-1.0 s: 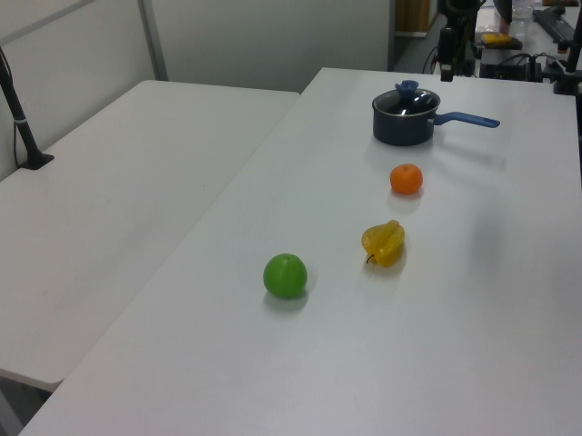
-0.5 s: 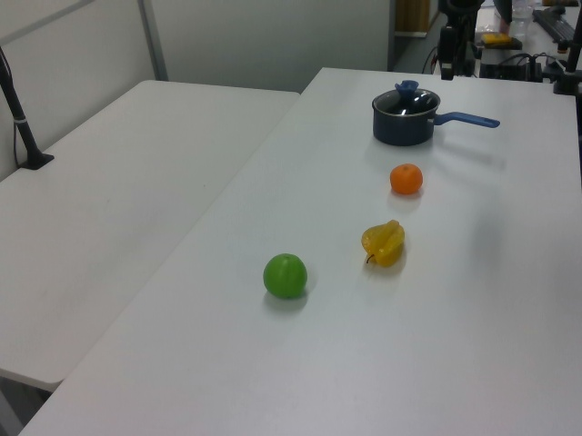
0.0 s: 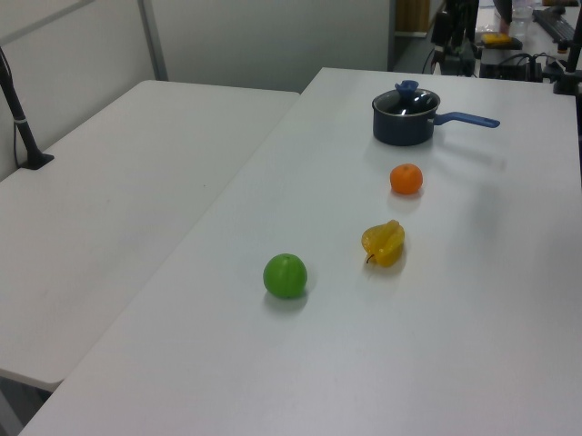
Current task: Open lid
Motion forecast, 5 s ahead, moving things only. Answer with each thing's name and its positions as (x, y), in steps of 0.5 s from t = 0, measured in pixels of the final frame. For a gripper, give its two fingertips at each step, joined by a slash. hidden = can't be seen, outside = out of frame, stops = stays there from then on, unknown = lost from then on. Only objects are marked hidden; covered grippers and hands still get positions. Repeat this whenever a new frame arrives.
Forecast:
glass lid with blue knob: (406, 100) (406, 100) (406, 100) (406, 100) (406, 100) (406, 99) (401, 94) (389, 87) (353, 130) (347, 190) (339, 211)
gripper: (454, 46)/(438, 61) (440, 42)/(419, 55) (427, 58)/(406, 71) (419, 76)/(397, 88) (418, 81)/(397, 94) (415, 86)/(399, 95) (414, 77)/(399, 85) (400, 73)/(383, 80) (361, 116)/(344, 125) (353, 173)/(336, 185) (344, 195)/(328, 208)

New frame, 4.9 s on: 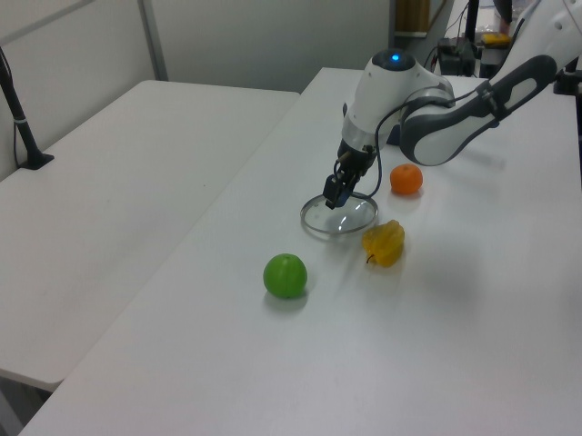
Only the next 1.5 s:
gripper: (346, 193)/(330, 206) (342, 195)/(327, 211) (339, 164)/(316, 182) (369, 109)/(345, 127)

